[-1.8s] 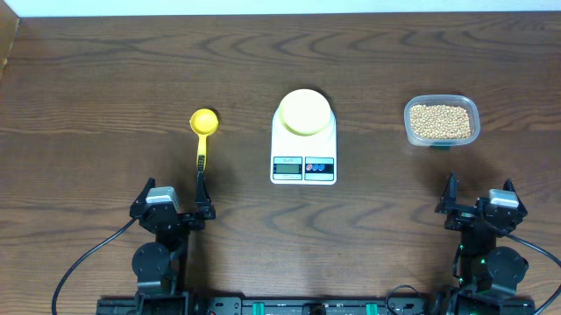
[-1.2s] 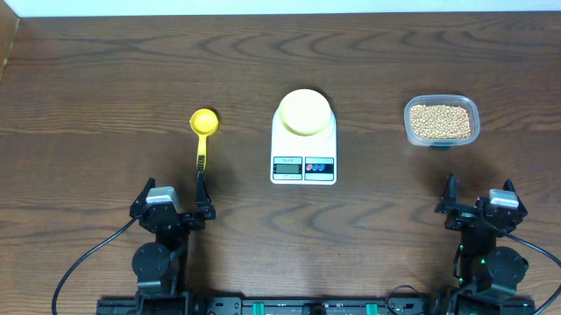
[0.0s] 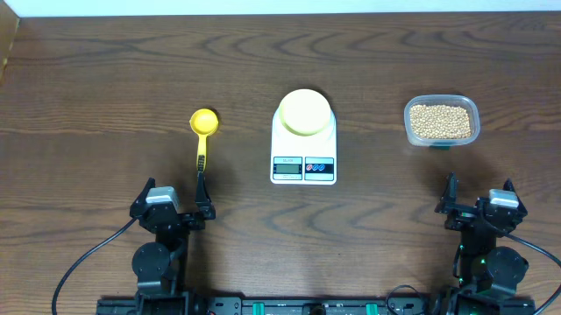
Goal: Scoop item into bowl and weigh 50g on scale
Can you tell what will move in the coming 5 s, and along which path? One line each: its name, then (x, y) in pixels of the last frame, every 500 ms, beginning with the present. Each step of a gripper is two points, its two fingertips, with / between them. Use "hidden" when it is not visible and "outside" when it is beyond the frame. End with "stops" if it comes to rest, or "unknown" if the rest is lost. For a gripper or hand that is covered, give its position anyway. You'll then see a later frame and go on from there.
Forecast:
robot's left gripper: (155, 179)/(201, 176) (155, 179)/(201, 176) (155, 179)/(201, 176) (155, 179)/(201, 176) (155, 179)/(201, 176) (157, 177)/(202, 175) (173, 177)/(215, 175) (167, 138)/(211, 131) (195, 133)/(204, 132) (198, 152)/(218, 148) (188, 144)/(212, 140)

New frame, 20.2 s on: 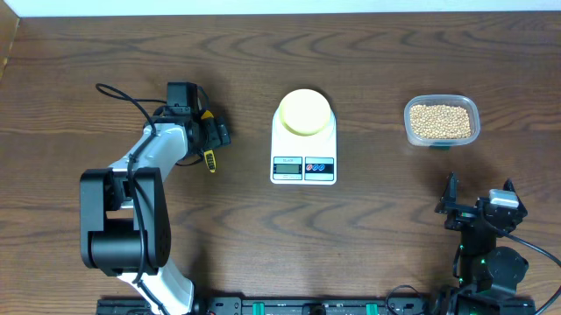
yellow measuring scoop: (204, 135) (204, 135) (204, 134) (203, 134) (202, 133) (203, 133) (201, 147) (199, 152) stops
robot's left gripper: (189, 145)/(222, 135) (191, 144)/(220, 135) (190, 143)/(221, 133) (191, 140)/(218, 131) (199, 137)/(210, 134) (201, 143)/(209, 140) (204, 161)/(209, 158) (195, 156)/(221, 144) (198, 147)/(213, 141) (197, 147)/(213, 141) (193, 150)/(218, 140)

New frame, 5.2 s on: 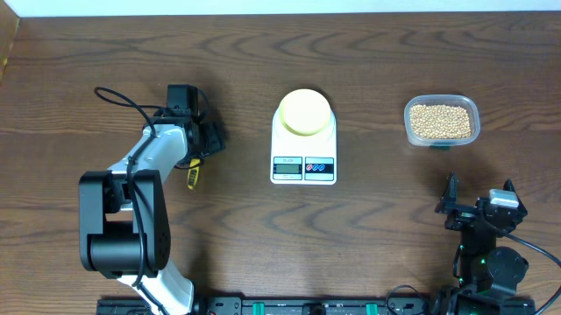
yellow measuring scoop: (196, 151) (195, 152) (199, 146) (204, 140) (208, 137) (206, 129) (200, 107) (198, 87) (204, 88) (209, 82) (211, 74)
robot's left gripper: (194, 151)/(216, 142) (189, 155)/(220, 143) (196, 152)/(211, 150) (207, 150)/(213, 150) (206, 148)/(218, 146) (211, 147)/(213, 146) (206, 113)/(208, 111) (211, 89)/(212, 86) (217, 90)/(217, 87) (223, 82)/(224, 79) (225, 78)/(225, 75)
robot's right gripper: (452, 174)/(505, 182) (452, 174)/(505, 182) (452, 174)/(505, 182) (452, 174)/(505, 182) (453, 174)/(505, 182) (453, 174)/(505, 182) (453, 174)/(505, 182) (453, 174)/(505, 182) (459, 171)/(512, 181) (435, 169)/(488, 163) (444, 117)/(497, 98)

